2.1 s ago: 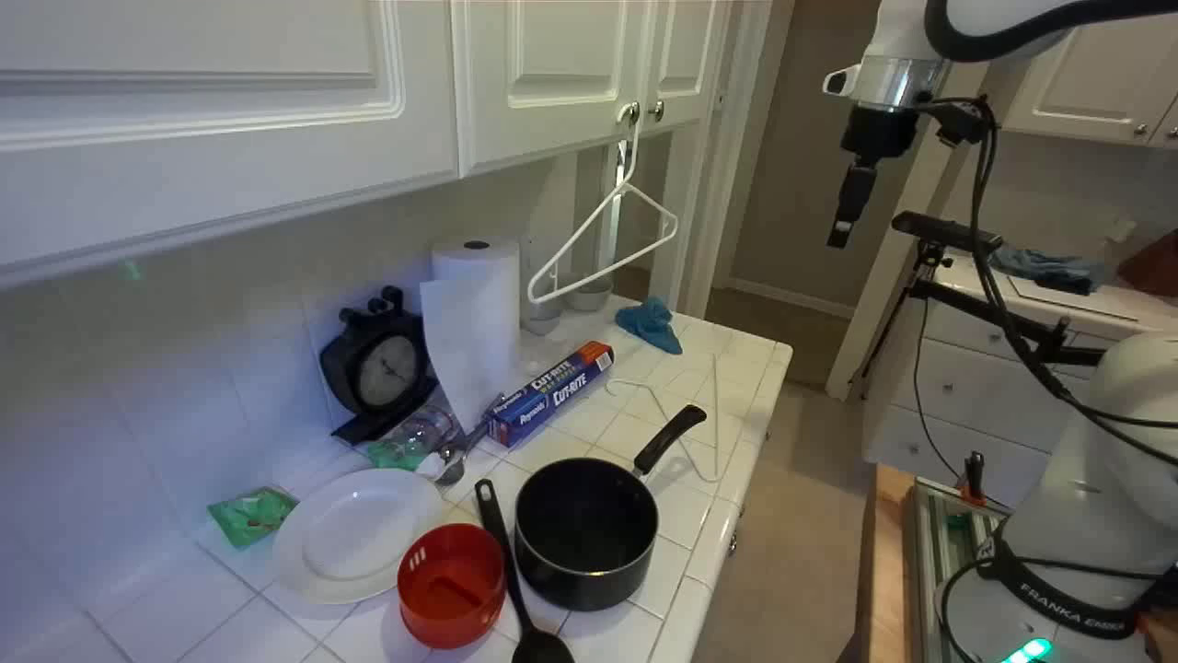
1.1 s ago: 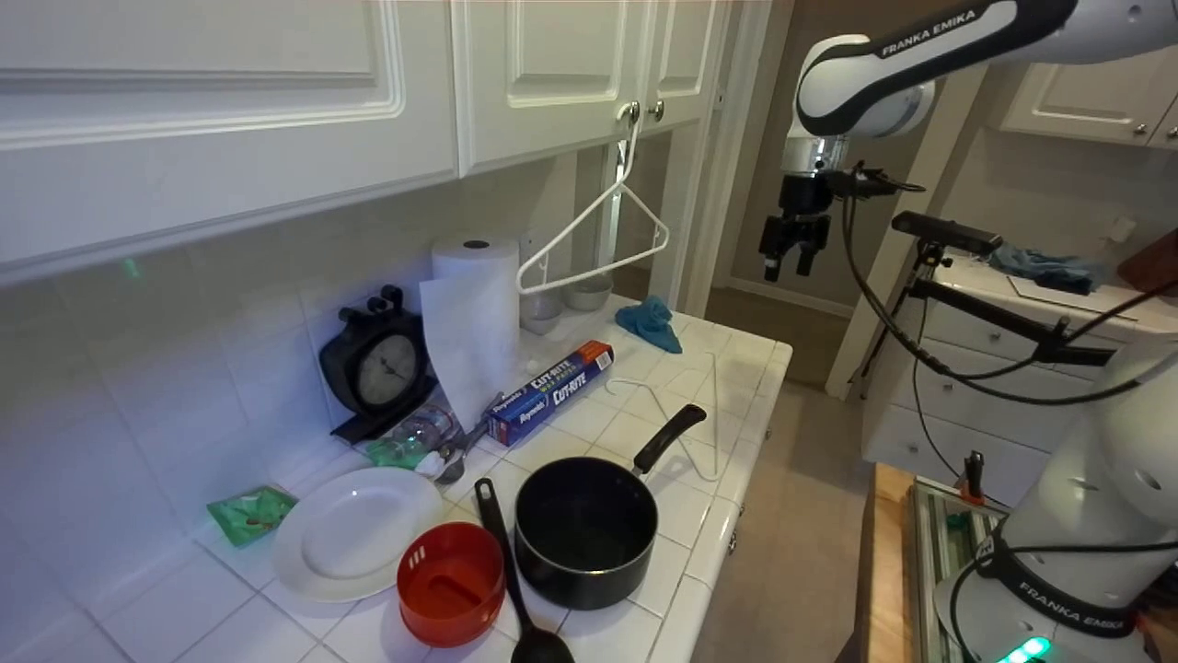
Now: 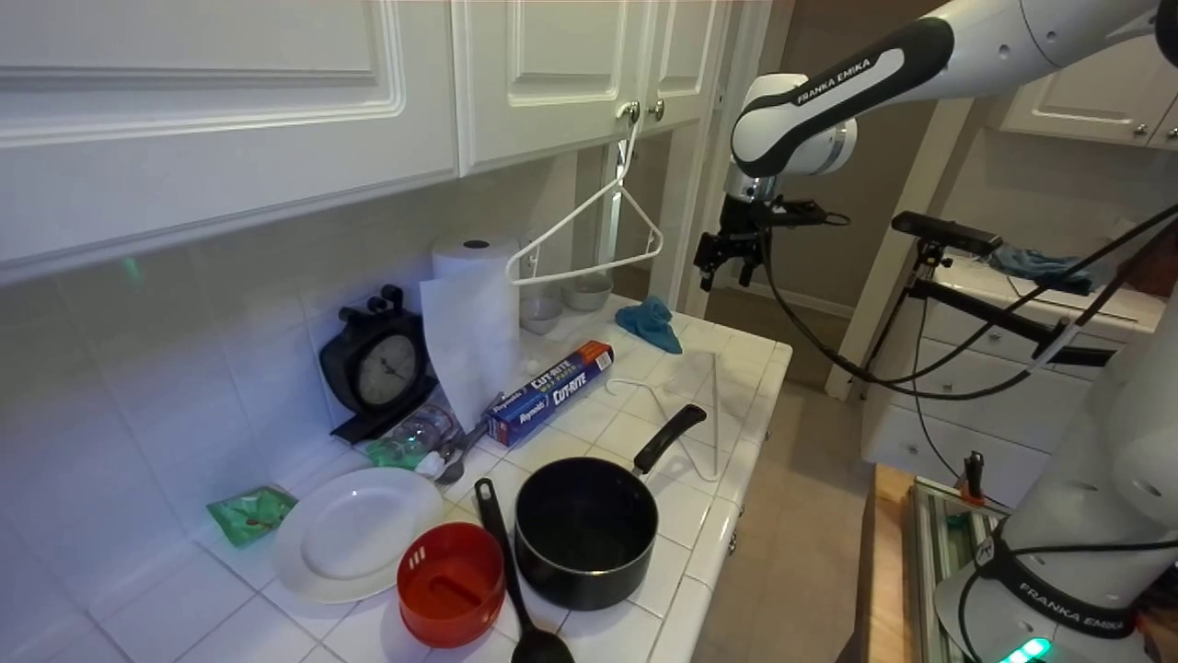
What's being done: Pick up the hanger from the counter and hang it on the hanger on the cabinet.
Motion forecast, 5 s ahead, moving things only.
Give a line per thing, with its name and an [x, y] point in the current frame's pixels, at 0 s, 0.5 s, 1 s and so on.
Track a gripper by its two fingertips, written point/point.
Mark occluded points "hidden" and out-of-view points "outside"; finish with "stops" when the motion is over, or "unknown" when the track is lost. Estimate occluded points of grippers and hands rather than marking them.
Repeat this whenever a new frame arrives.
white plastic hanger: [685, 409] [685, 409] [685, 409] [685, 409] [685, 409] [685, 409] [685, 409] [688, 408] [704, 403] [707, 389] [710, 374]
white plastic hanger: [595, 219] [619, 224] [596, 219] [617, 223] [600, 219] [614, 223] stops
gripper: [744, 285]/[708, 290] [739, 297]/[697, 299] [715, 321]/[672, 316] [707, 343]/[665, 334] [698, 366]/[657, 358] [701, 377]/[660, 369] [696, 379]/[657, 372] [687, 382]/[661, 377] [679, 379]/[674, 378] [677, 375]/[673, 374] [677, 345]/[673, 344]

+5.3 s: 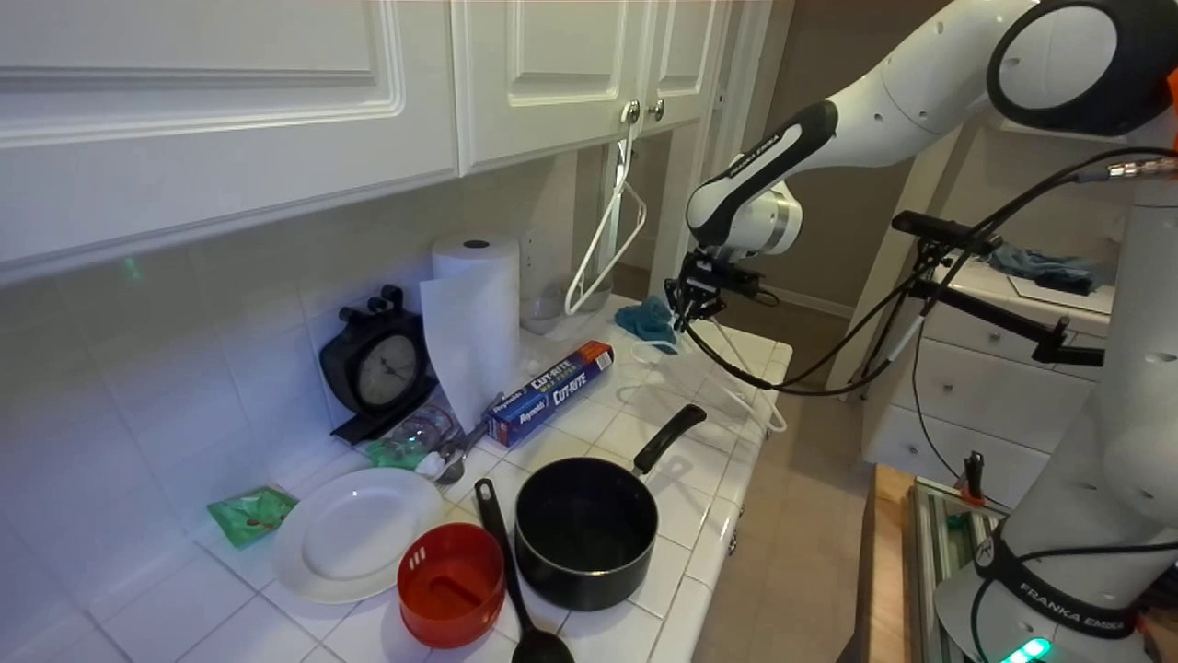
white plastic hanger: [712, 365] [712, 343] [711, 321] [710, 300] [700, 291] [691, 283] [682, 278] [673, 287] [666, 295] [662, 299] [657, 310]
gripper: [682, 330]/[678, 329] [692, 308]/[688, 306] [694, 278]/[691, 276] [687, 250]/[683, 247] [680, 233]/[676, 230] [674, 222]/[671, 219] [671, 228]/[667, 225] [665, 238]/[662, 235] [660, 244]/[657, 241] [656, 248]/[653, 245] [652, 259]/[649, 256]

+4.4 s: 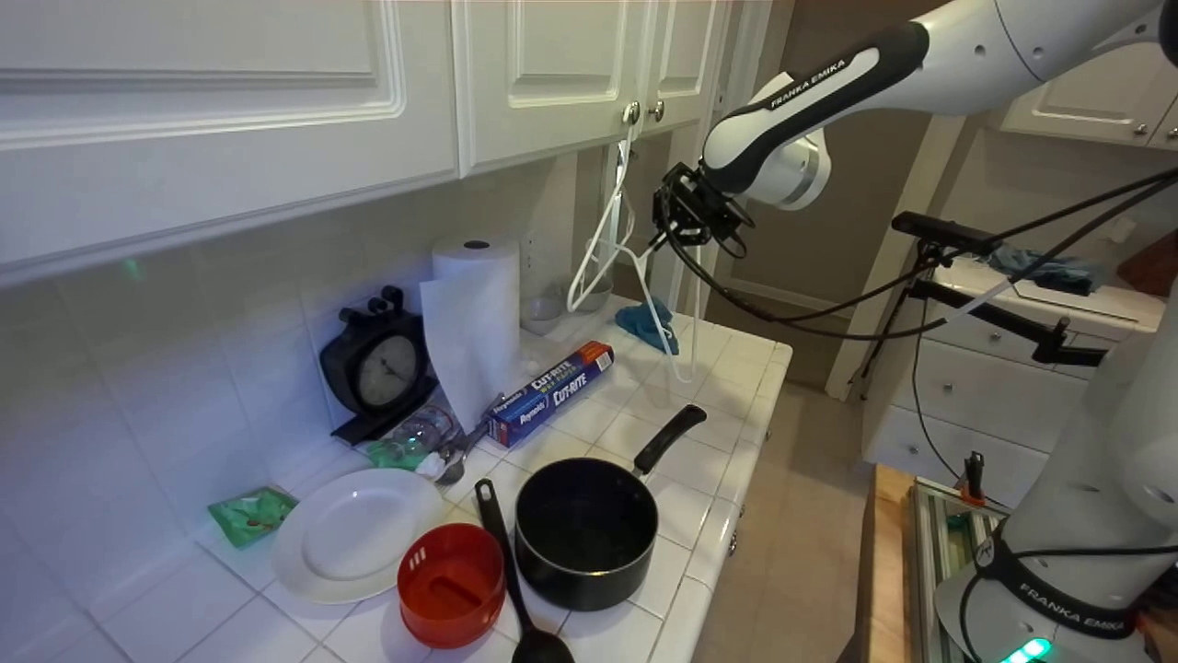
white plastic hanger: [663, 296] [657, 309] [652, 318] [615, 339] [621, 339] [625, 339] [611, 345] stops
gripper: [657, 247]/[654, 244] [653, 256]/[650, 254] [651, 264]/[648, 261] [659, 271]/[643, 257] [671, 273]/[638, 244] [676, 266]/[643, 235] [684, 265]/[648, 236] [695, 266]/[655, 244] [696, 271]/[655, 252] [698, 293]/[657, 275] [703, 315]/[662, 296]

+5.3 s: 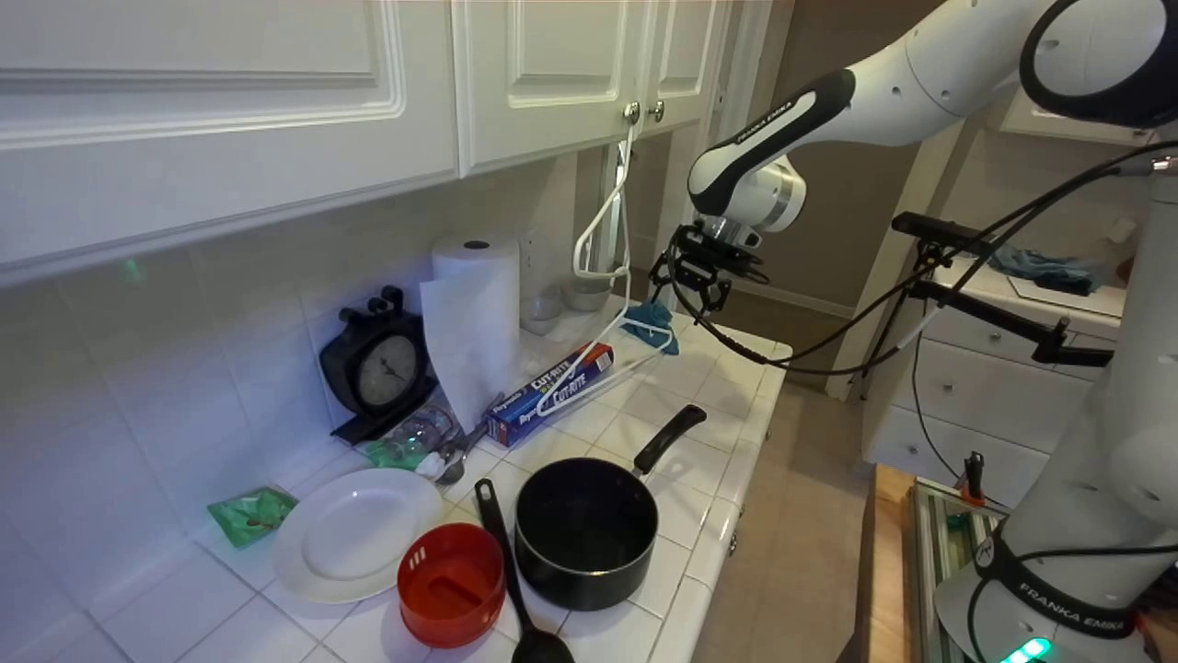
white plastic hanger: [606, 350] [606, 350] [606, 350] [606, 350] [623, 348] [627, 347] [622, 338] [615, 328] [604, 328] [594, 321] [589, 322]
white plastic hanger: [607, 215] [607, 215] [607, 215] [607, 215] [637, 211] [648, 208] [621, 207] [584, 205] [595, 208] stops
gripper: [695, 322]/[656, 304] [678, 322]/[648, 307] [660, 324]/[648, 318] [661, 329]/[637, 318] [645, 327]/[640, 325] [643, 325]/[639, 323] [644, 315]/[641, 314] stops

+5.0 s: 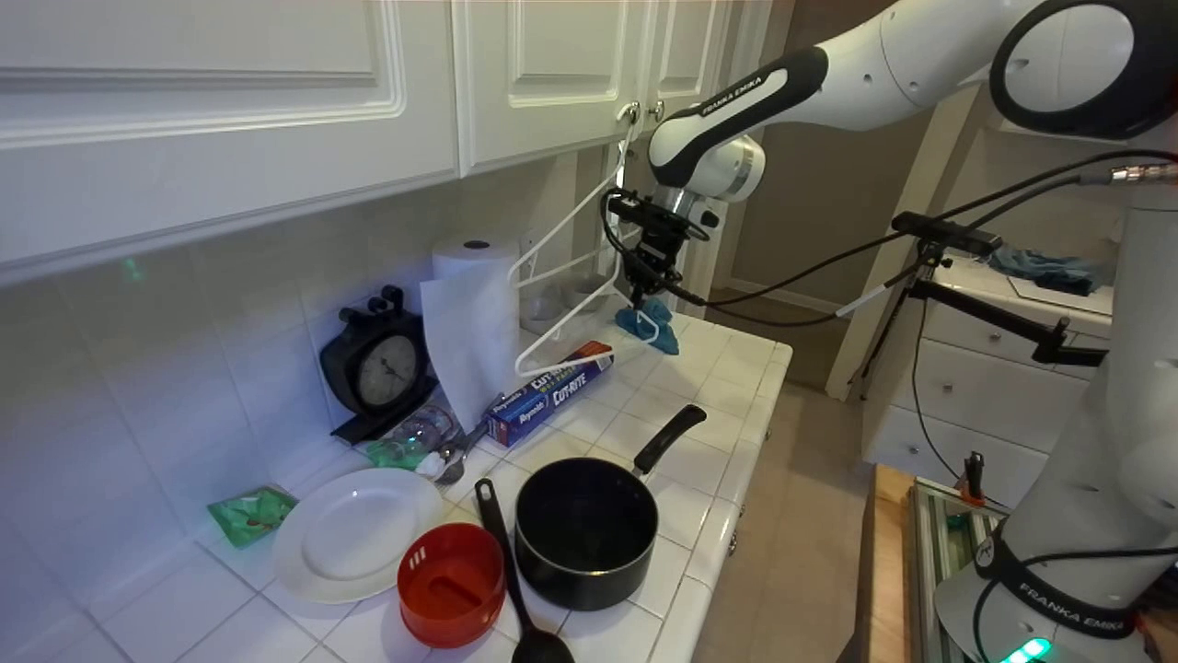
white plastic hanger: [589, 322] [589, 335] [595, 348] [601, 356] [605, 349] [600, 341] stops
gripper: [639, 309]/[636, 307] [644, 318]/[641, 317] [649, 330]/[647, 329] [653, 335]/[650, 334] [659, 336]/[646, 329] [668, 322]/[639, 307] [679, 319]/[647, 303] [700, 320]/[666, 304] [722, 313]/[685, 295] [741, 307]/[697, 290] [751, 297]/[700, 285]

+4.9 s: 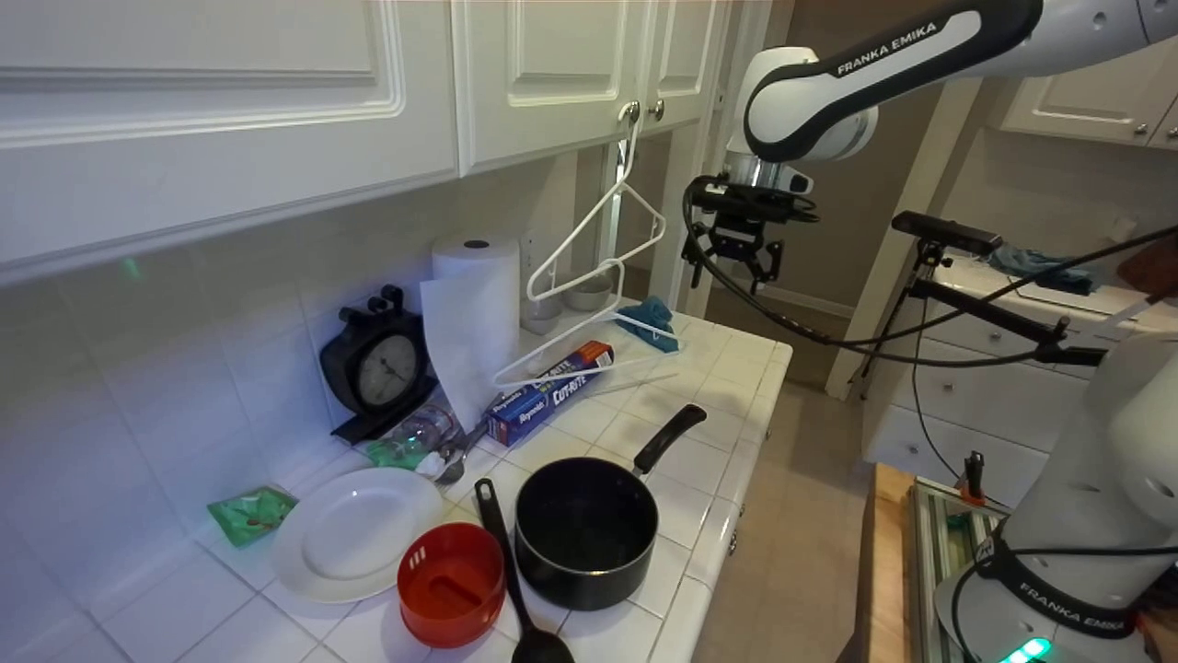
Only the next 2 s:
gripper: [749, 301]/[698, 287] [755, 290]/[703, 283] [738, 273]/[692, 274] [712, 261]/[676, 267] [701, 258]/[672, 261]

